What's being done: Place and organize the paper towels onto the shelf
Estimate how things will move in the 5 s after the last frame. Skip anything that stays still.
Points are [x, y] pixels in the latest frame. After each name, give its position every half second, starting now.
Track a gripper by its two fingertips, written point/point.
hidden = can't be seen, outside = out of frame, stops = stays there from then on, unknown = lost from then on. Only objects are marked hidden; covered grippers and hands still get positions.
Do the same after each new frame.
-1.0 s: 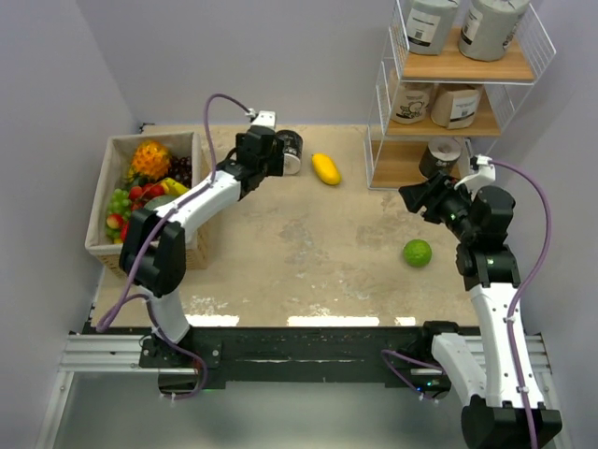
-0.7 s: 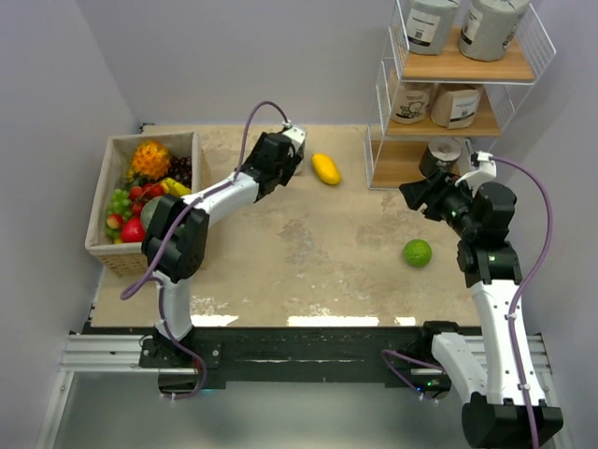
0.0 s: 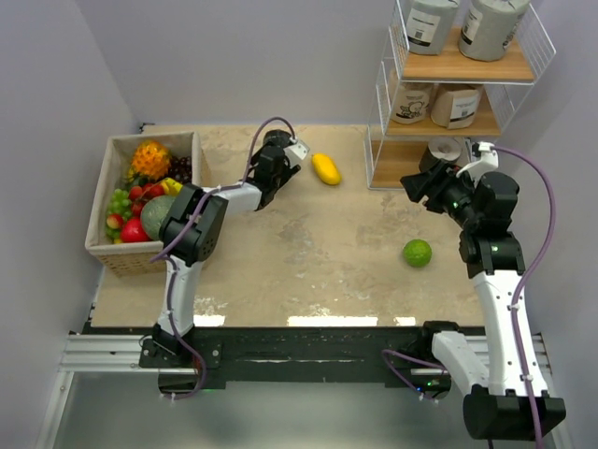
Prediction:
black-wrapped paper towel roll: [281, 152] [283, 151] [285, 151] [284, 152] [286, 159] [281, 221] [279, 230] stops
robot's left gripper: [261, 154]/[277, 170] [265, 148]/[279, 160] [270, 147]/[281, 158] [269, 147]/[277, 154] [266, 151]/[276, 159] [264, 216]/[274, 223] [265, 215]/[280, 225] [267, 193]/[291, 210] [224, 182]/[257, 198] [199, 185]/[236, 193] [200, 187]/[237, 198]
robot's right gripper: [403, 178]/[421, 184] [402, 181]/[419, 187] [401, 181]/[418, 187] [401, 180]/[419, 185] [404, 184]/[423, 190] [403, 200]/[423, 207] [401, 205]/[421, 212] [372, 210]/[390, 217] [320, 214]/[341, 219] [282, 211]/[306, 212] [279, 221]/[300, 221]

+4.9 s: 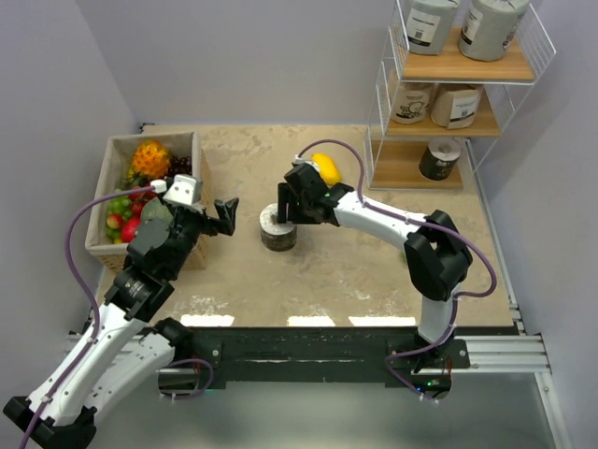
black-wrapped paper towel roll: [278, 228] [281, 228] [307, 217] [359, 208] [411, 199] [420, 176] [410, 166] [402, 163] stops
robot's right gripper: [279, 219]/[300, 219] [286, 223]/[298, 223] [309, 210]/[321, 210] [393, 196]/[406, 200] [423, 199]/[433, 207] [428, 179]/[434, 190] [418, 170]/[422, 180] [410, 160]/[414, 175] [409, 155]/[413, 172] [408, 150]/[413, 166] [404, 158]/[417, 177]

